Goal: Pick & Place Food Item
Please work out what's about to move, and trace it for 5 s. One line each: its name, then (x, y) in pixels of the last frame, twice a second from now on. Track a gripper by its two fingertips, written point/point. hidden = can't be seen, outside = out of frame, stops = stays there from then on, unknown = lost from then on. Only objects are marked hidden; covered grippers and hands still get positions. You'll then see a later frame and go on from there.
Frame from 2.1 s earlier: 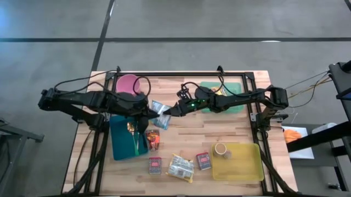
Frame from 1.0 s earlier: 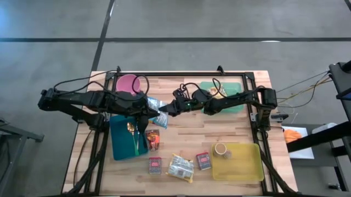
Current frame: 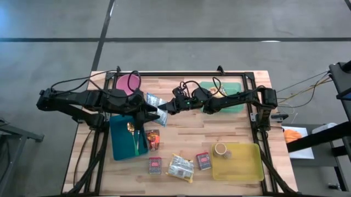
blue and silver snack bag: (156, 109) (156, 108) (156, 106) (155, 104) (174, 91) (194, 85) (206, 94) (207, 99) stops
robot's left gripper: (158, 108)/(160, 115) (155, 106)/(157, 112) (155, 102)/(156, 108) (142, 95)/(143, 99) (140, 99)/(142, 103) stops
robot's right gripper: (158, 108)/(157, 110) (158, 108)/(157, 110) (159, 108)/(157, 110) (159, 101)/(158, 102) (172, 89)/(174, 90) (196, 81)/(199, 81) (208, 85)/(212, 85) (212, 90)/(217, 89) stops

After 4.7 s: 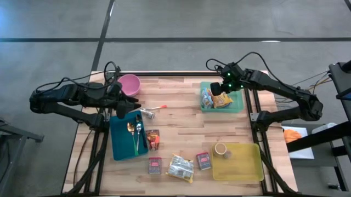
robot's left gripper: (139, 100)/(142, 105) (139, 100)/(142, 105) (139, 100)/(141, 105) (135, 106)/(139, 110) (138, 108)/(143, 114) (138, 109)/(142, 116) (136, 110)/(140, 118) stops
robot's right gripper: (211, 91)/(217, 90) (211, 90)/(216, 89) (199, 96)/(201, 92) (191, 111)/(192, 105) (199, 134)/(199, 127) (190, 150)/(190, 143) (177, 157)/(177, 150) (174, 161)/(176, 154) stops

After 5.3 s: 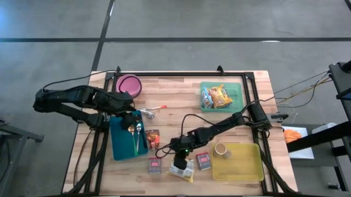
yellow and silver snack bag: (181, 169) (180, 168) (176, 160) (185, 132) (195, 107) (207, 94) (217, 84) (224, 84) (230, 90) (235, 96) (236, 99)
robot's right gripper: (174, 159)/(175, 158) (174, 158)/(174, 158) (173, 152)/(173, 152) (180, 131)/(180, 131) (197, 103)/(197, 103) (212, 86)/(212, 86) (219, 76)/(219, 76) (232, 75)/(232, 75) (236, 80)/(236, 80) (235, 86)/(235, 86) (232, 91)/(232, 91)

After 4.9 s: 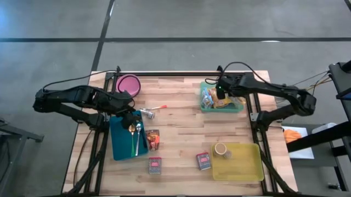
robot's left gripper: (136, 110)/(140, 117) (136, 110)/(140, 117) (136, 111)/(140, 117) (135, 111)/(140, 117) (136, 111)/(140, 117) (144, 113)/(149, 120) (150, 101)/(152, 111) (155, 107)/(154, 117) (154, 109)/(152, 118) (152, 108)/(148, 120) (154, 111)/(149, 121)
robot's right gripper: (232, 90)/(232, 90) (231, 93)/(231, 93) (226, 94)/(235, 91) (223, 87)/(234, 84) (218, 93)/(227, 90) (218, 86)/(221, 85) (218, 88)/(221, 87) (219, 93)/(221, 91) (224, 91)/(226, 89) stops

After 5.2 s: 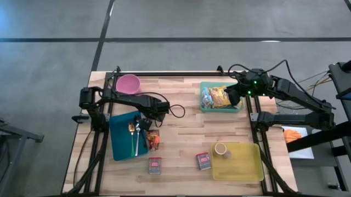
small metal cup: hidden hidden hidden hidden (201, 88) (200, 81) stops
robot's left gripper: (153, 112)/(149, 120) (154, 113)/(151, 119) (158, 113)/(157, 120) (176, 109)/(178, 115) (200, 85)/(203, 86) (199, 75)/(202, 74) stops
robot's right gripper: (224, 91)/(226, 89) (224, 91)/(226, 89) (224, 92)/(225, 90) (221, 95)/(223, 92) (222, 93)/(223, 89) (214, 92)/(216, 88) (207, 86)/(212, 80) (204, 85)/(207, 80) (198, 85)/(202, 80) (194, 85)/(198, 81) (195, 84)/(197, 82)

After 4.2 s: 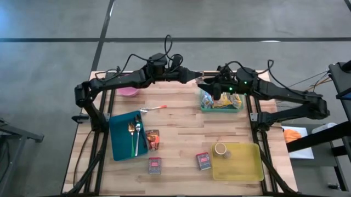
small metal cup: (200, 80) (200, 81) (200, 82) (207, 89) (222, 107) (232, 117) hidden (245, 149) (242, 151) (243, 153) (243, 154)
robot's left gripper: (200, 74)/(201, 74) (200, 74)/(202, 75) (200, 74)/(202, 75) (197, 75)/(200, 76) (188, 82)/(193, 83) (179, 84)/(185, 88) (176, 86)/(182, 91) stops
robot's right gripper: (198, 86)/(201, 81) (195, 85)/(198, 80) (195, 84)/(197, 82) (202, 95)/(203, 92) (225, 109)/(227, 106) (239, 132)/(243, 130) (247, 150)/(252, 147) (248, 154)/(253, 151) (244, 156)/(248, 154) (245, 157)/(250, 156) (240, 158)/(245, 158)

